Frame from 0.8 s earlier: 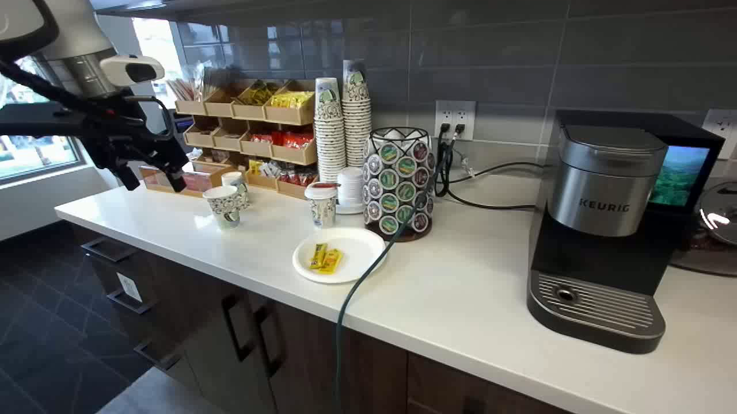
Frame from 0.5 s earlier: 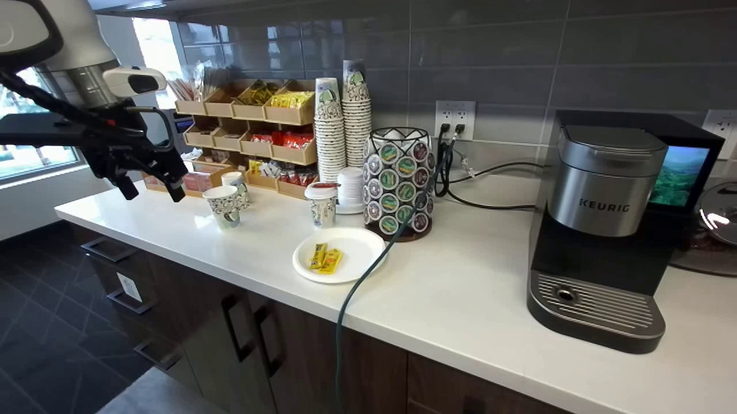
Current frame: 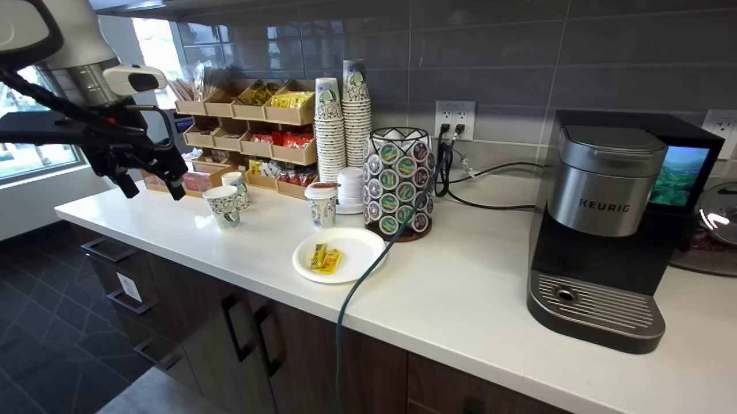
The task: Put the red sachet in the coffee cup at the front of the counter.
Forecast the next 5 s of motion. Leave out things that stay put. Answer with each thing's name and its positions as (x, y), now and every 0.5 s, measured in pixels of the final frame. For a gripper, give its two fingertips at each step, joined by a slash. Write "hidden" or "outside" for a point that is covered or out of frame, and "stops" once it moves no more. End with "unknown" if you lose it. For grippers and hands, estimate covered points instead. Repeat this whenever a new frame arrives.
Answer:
red sachet: (326, 185) (326, 185) (326, 185) (326, 185) (326, 185) (326, 185) (326, 185) (326, 185) (326, 184) (319, 182) (286, 174)
gripper: (180, 197)/(137, 196) (230, 170)/(196, 160) (298, 167)/(271, 150) (314, 169)/(289, 151) (318, 172)/(296, 153) (332, 186)/(315, 164) (339, 200)/(325, 177) (342, 194)/(334, 174) (341, 193)/(338, 185) (340, 183)/(340, 183) (301, 158)/(301, 158)

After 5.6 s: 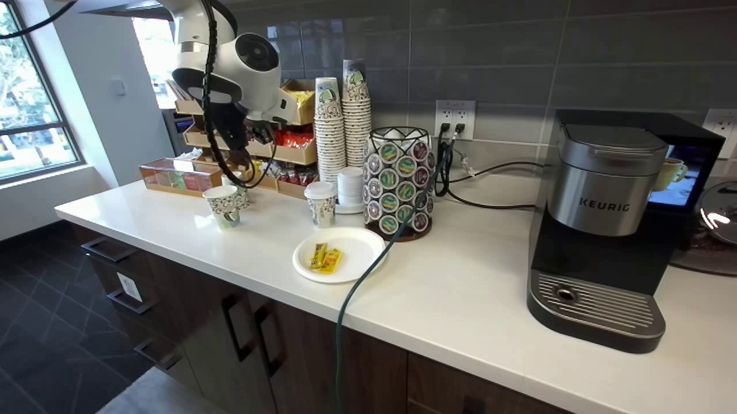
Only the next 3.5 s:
red sachet: (245, 163) (238, 165) (222, 178) hidden hidden hidden hidden hidden
gripper: (253, 138)/(253, 137) (240, 141)/(240, 140) (220, 154)/(220, 153) (224, 164)/(223, 163) (228, 169)/(217, 153) (230, 152)/(210, 125) (257, 150)/(237, 125) (259, 168)/(244, 144)

